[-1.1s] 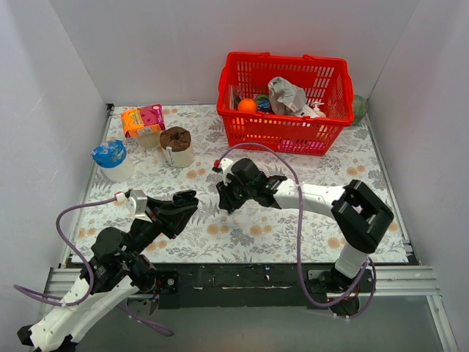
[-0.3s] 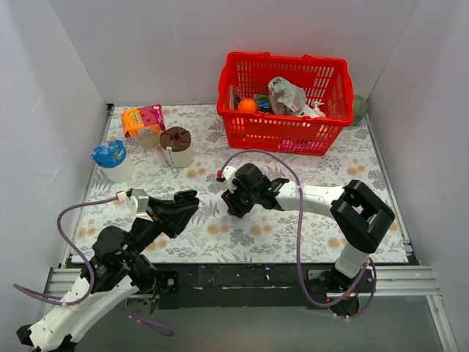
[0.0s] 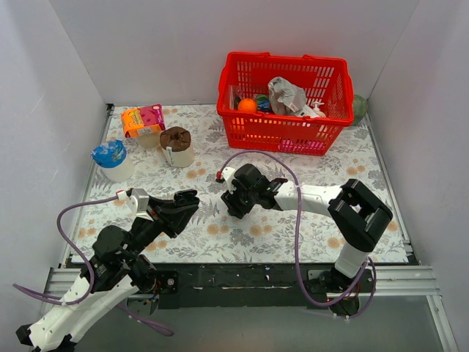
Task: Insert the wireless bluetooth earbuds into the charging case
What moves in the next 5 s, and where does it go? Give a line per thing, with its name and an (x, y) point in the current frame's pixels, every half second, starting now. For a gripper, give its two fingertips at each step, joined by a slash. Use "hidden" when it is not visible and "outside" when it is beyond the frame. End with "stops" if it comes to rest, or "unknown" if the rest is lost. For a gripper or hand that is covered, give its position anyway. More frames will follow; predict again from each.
black charging case: (186, 197) (186, 197) (186, 197) (186, 196) (212, 197) (233, 201) (237, 205) stops
black earbud: hidden (228, 210) (227, 210) (230, 205) (245, 208) (254, 213) (249, 214) hidden hidden hidden hidden
robot's left gripper: (192, 200)/(197, 204) (192, 200)/(197, 204) (192, 200)/(197, 204) (192, 199)/(197, 204) (211, 196)/(216, 202) (238, 206)/(240, 213) (241, 209)/(242, 217) stops
robot's right gripper: (230, 213)/(236, 205) (229, 212)/(234, 205) (231, 209)/(231, 208) (234, 206)/(234, 206) (250, 208)/(251, 208) (259, 213)/(259, 212) (255, 214)/(255, 214) (251, 213)/(251, 212) (249, 211)/(249, 211) (246, 211)/(246, 211) (246, 213)/(249, 208)

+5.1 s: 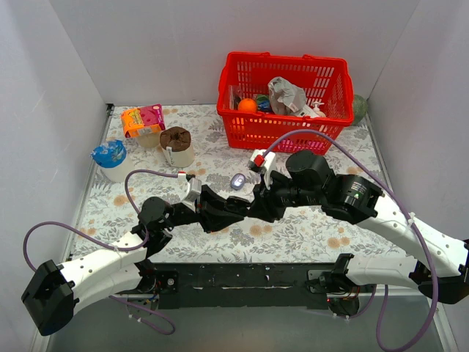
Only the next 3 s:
robot's left gripper: (243, 209)/(243, 217) (242, 211)/(243, 219) (243, 211)/(243, 219) (243, 207)/(244, 215) (234, 213)/(239, 214) (226, 208)/(232, 206) (196, 200)/(218, 194)
robot's right gripper: (246, 213)/(250, 206) (258, 180)/(259, 179) (239, 195)/(239, 195) (246, 197)/(247, 196) (265, 215)/(268, 213) (265, 213)/(269, 210) (268, 212)/(272, 210)

